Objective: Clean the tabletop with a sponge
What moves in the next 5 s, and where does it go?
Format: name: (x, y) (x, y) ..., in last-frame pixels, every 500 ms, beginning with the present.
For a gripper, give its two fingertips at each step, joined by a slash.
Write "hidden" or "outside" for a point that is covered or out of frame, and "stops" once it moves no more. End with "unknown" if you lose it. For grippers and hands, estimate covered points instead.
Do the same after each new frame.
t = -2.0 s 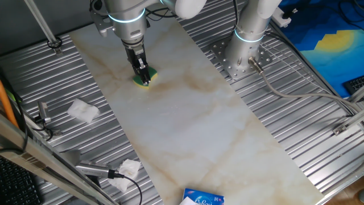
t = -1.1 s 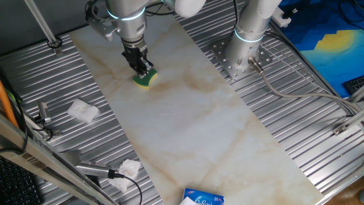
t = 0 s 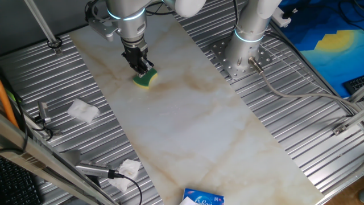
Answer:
gripper: (142, 75)/(140, 74) (142, 75)/(140, 74) (142, 75)/(140, 74) (142, 75)/(142, 75) (142, 75)/(142, 75) (142, 74)/(142, 74) (142, 74)/(142, 74) (142, 74)/(141, 74) (146, 76)/(137, 71) stops

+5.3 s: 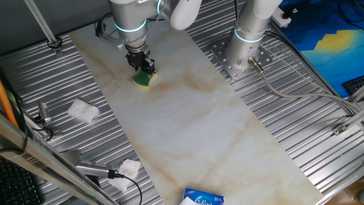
gripper: (149, 76)/(138, 70) (149, 76)/(138, 70) (148, 77)/(137, 72) (150, 78)/(139, 73) (153, 79)/(138, 73) (153, 80)/(138, 74) (151, 80)/(140, 76) (148, 79)/(143, 77) stops

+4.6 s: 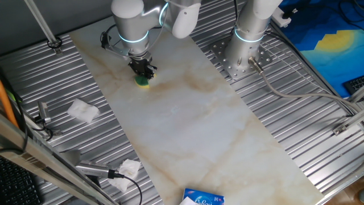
green and yellow sponge: (145, 78) (145, 78) (145, 78) (145, 78) (145, 78) (145, 78) (145, 78) (145, 79) (144, 80) (142, 83) (139, 87)
gripper: (147, 79)/(144, 78) (147, 80)/(144, 78) (148, 80)/(143, 78) (151, 80)/(140, 76) (152, 79)/(140, 75) (151, 79)/(140, 75) (150, 79)/(142, 76) (149, 80)/(142, 77) (149, 81)/(141, 78) (147, 85)/(139, 81) (144, 90)/(136, 86)

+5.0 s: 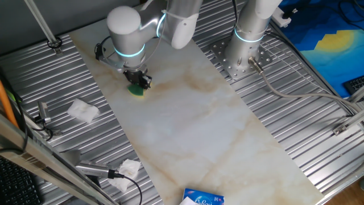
green and yellow sponge: (139, 87) (138, 96) (145, 94) (151, 91) (155, 91) (157, 93) (159, 96) (161, 99) stops
gripper: (144, 90)/(136, 86) (143, 97)/(136, 93) (152, 96)/(144, 91) (158, 94)/(151, 90) (160, 92)/(153, 88) (162, 94)/(155, 90) (163, 97)/(156, 92) (165, 101)/(159, 96) stops

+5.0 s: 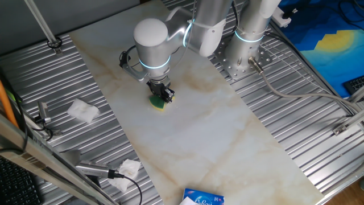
green and yellow sponge: (162, 100) (162, 100) (162, 100) (163, 102) (165, 103) (166, 104) (168, 106) (170, 109) (174, 112) stops
gripper: (166, 102)/(159, 97) (166, 102)/(159, 97) (166, 102)/(159, 97) (169, 104)/(160, 97) (171, 106)/(161, 98) (172, 107)/(163, 100) (172, 107)/(165, 102) (175, 111)/(168, 105) (178, 115)/(172, 109) stops

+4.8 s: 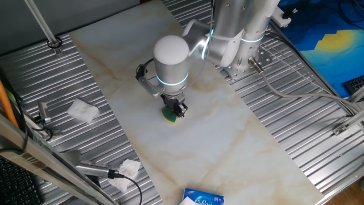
green and yellow sponge: (174, 113) (170, 114) (167, 114) (166, 114) (166, 114) (166, 114) (166, 114) (166, 114) (167, 113) (164, 114) (162, 114)
gripper: (178, 115)/(171, 109) (174, 115)/(168, 109) (171, 115)/(165, 109) (171, 115)/(164, 109) (174, 117)/(161, 106) (173, 116)/(161, 106) (172, 115)/(162, 107) (172, 115)/(163, 107) (171, 114)/(164, 109) (169, 114)/(163, 109) (167, 115)/(160, 110)

